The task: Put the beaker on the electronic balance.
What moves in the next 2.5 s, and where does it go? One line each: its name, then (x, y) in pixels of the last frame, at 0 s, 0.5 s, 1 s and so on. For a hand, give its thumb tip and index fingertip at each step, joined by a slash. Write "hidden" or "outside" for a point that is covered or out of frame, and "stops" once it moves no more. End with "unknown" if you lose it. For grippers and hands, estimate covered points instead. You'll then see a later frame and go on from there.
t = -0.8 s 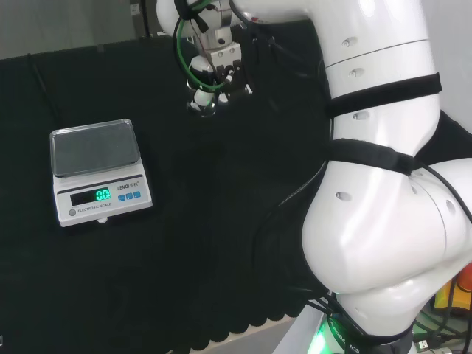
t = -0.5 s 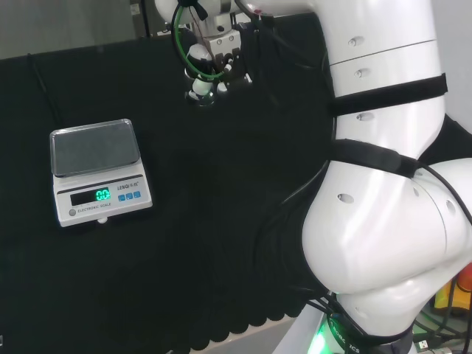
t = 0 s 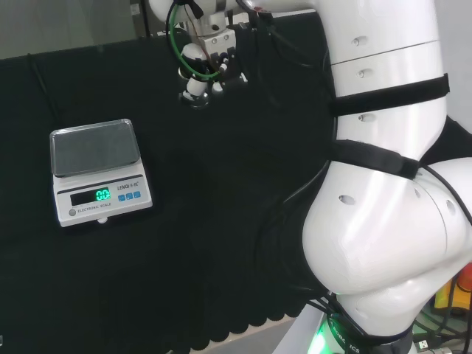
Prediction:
clear glass beaker: (193, 86) (165, 89) (133, 96) (105, 114) (99, 130) (98, 136)
five-fingered robot hand: (186, 99)/(182, 77) (160, 102)/(152, 76) (131, 112)/(118, 83) (105, 132)/(88, 101) (99, 146)/(80, 117) (99, 150)/(76, 123)

